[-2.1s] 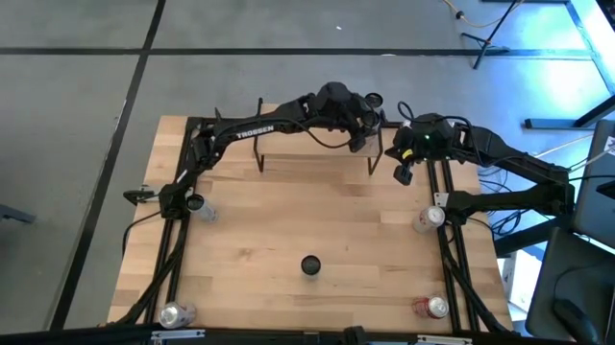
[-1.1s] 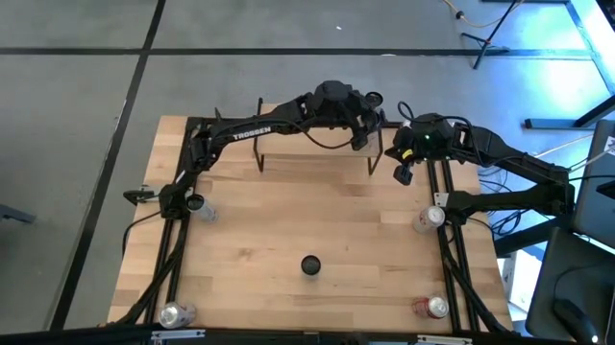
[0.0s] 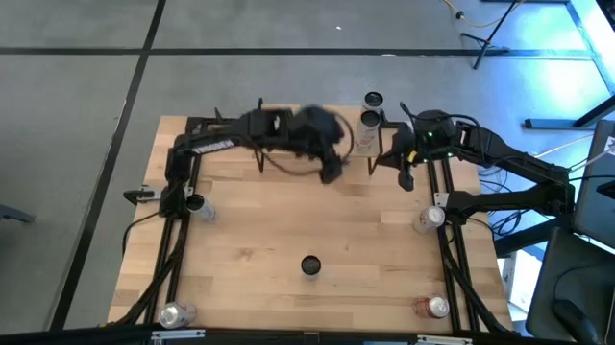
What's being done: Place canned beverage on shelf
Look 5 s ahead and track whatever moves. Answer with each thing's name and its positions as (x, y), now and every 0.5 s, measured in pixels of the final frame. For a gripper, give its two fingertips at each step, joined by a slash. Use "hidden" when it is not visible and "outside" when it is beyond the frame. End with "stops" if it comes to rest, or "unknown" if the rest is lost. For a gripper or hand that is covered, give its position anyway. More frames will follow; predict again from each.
slim silver can with black top: (310, 267) (310, 267) (310, 267) (310, 267) (310, 267) (311, 264) (313, 255) (313, 239) (312, 231) stops
robot's left gripper: (340, 146)/(348, 164) (300, 202)/(301, 226) (265, 218)/(265, 241) (265, 221)/(264, 243) (266, 220)/(266, 241) (268, 221)/(267, 243) (269, 223)/(269, 244) (271, 235)/(271, 256) (272, 239)/(273, 260) (277, 233)/(279, 253) (278, 224)/(283, 244)
robot's right gripper: (375, 163)/(375, 163) (345, 182)/(345, 182) (308, 218)/(308, 218) (304, 249)/(306, 229) (304, 275)/(308, 249) (306, 279)/(309, 254) (309, 272)/(310, 257) (309, 245)/(309, 230) (310, 241)/(306, 226) (313, 245)/(306, 224) (321, 236)/(316, 211)

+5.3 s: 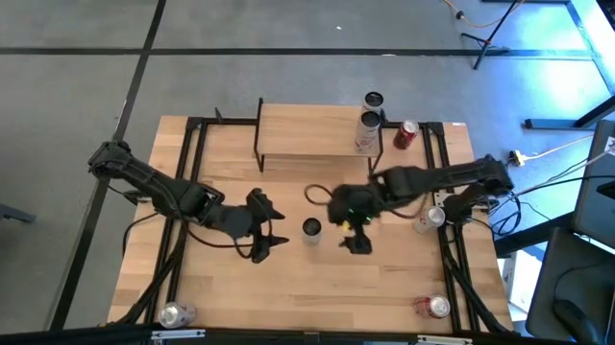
slim silver can with black top: (311, 231) (311, 231) (311, 231) (315, 227) (323, 205) (327, 124) (335, 107) (337, 113) (339, 118) stops
robot's left gripper: (286, 219)/(289, 239) (298, 213)/(300, 235) (311, 218)/(312, 240) (315, 223)/(316, 241) (329, 199)/(332, 213) (319, 110)/(329, 121) (331, 91)/(340, 102) (337, 102)/(346, 112) (338, 107)/(346, 117) (337, 106)/(349, 120) (340, 89)/(352, 104)
robot's right gripper: (340, 245)/(337, 219) (359, 245)/(363, 221) (359, 248)/(365, 225) (358, 248)/(364, 224) (373, 226)/(376, 201) (386, 195)/(386, 170) (389, 173)/(395, 150) stops

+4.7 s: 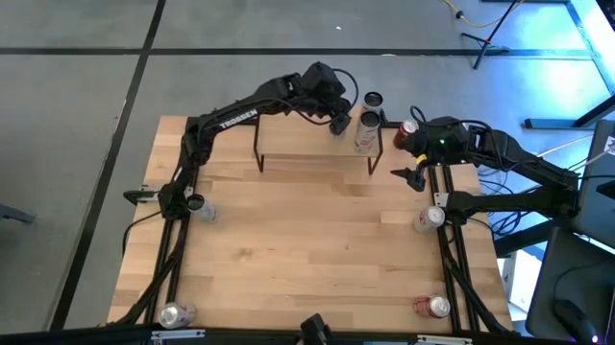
robot's left gripper: (339, 104)/(350, 118) (341, 92)/(352, 108) (315, 127)/(325, 147) (282, 150)/(289, 172) (225, 155)/(235, 173) (218, 162)/(228, 179) (199, 185)/(214, 197) (197, 191)/(213, 201) (207, 180)/(221, 191) (199, 189)/(214, 200) (197, 190)/(211, 202)
robot's right gripper: (391, 172)/(398, 149) (390, 171)/(397, 149) (384, 169)/(389, 147) (369, 164)/(373, 141) (347, 170)/(353, 150) (347, 171)/(353, 154) (348, 170)/(354, 151) (343, 174)/(350, 156) stops

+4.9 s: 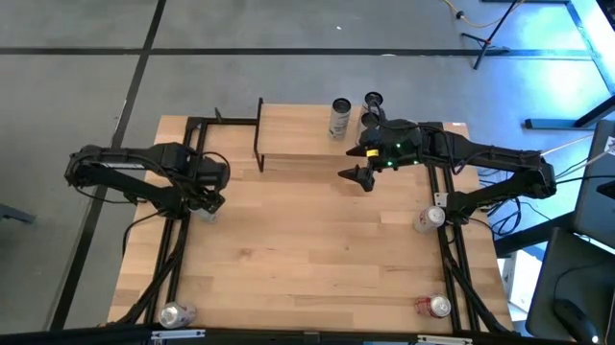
slim silver can with black top: (202, 208) (202, 208) (203, 209) (244, 210) (254, 226) (259, 236) stops
robot's left gripper: (197, 191)/(211, 203) (192, 198)/(204, 212) (194, 201)/(201, 212) (234, 197)/(236, 211) (259, 214)/(252, 227) (261, 223)/(252, 235) (262, 220)/(250, 237) (259, 213)/(252, 235) (243, 217)/(261, 228) (249, 232)/(271, 236) (246, 229)/(267, 235)
robot's right gripper: (339, 173)/(347, 155) (339, 173)/(347, 155) (334, 178)/(341, 160) (331, 203)/(336, 181) (327, 221)/(332, 199) (328, 221)/(333, 199) (328, 221)/(333, 199) (331, 221)/(334, 198) (355, 205)/(355, 179) stops

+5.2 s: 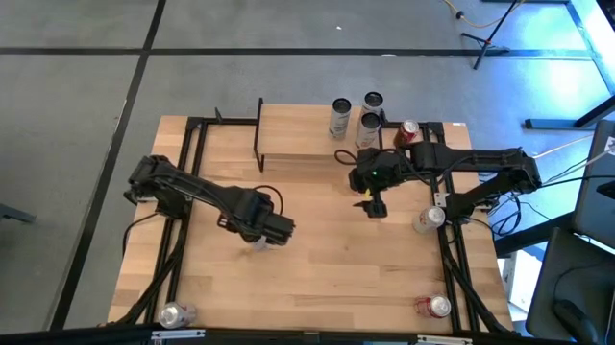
robot's left gripper: (246, 229)/(268, 236) (239, 230)/(261, 238) (241, 230)/(261, 239) (247, 233)/(259, 242) (269, 219)/(268, 234) (274, 222)/(266, 235) (280, 224)/(271, 240) (282, 222)/(272, 239) (281, 219)/(274, 240) (284, 215)/(284, 240) (272, 223)/(292, 235)

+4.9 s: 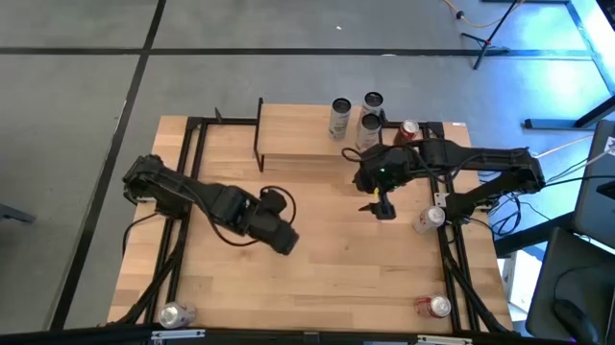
slim silver can with black top: hidden hidden hidden hidden hidden hidden hidden hidden (303, 185) (331, 143) (338, 132)
robot's left gripper: (272, 221)/(291, 235) (272, 224)/(291, 236) (272, 226)/(288, 239) (268, 230)/(285, 244) (261, 229)/(287, 239) (265, 233)/(288, 244) (271, 228)/(283, 238) (275, 202)/(281, 215) (298, 172)/(301, 185) (327, 128)/(333, 140) (334, 121)/(337, 133)
robot's right gripper: (359, 210)/(354, 184) (361, 212)/(353, 187) (357, 211)/(351, 186) (357, 211)/(351, 185) (359, 210)/(351, 184) (357, 203)/(349, 177) (350, 201)/(343, 175) (349, 201)/(346, 176) (371, 195)/(368, 169) (389, 182)/(386, 157) (389, 168)/(391, 145)

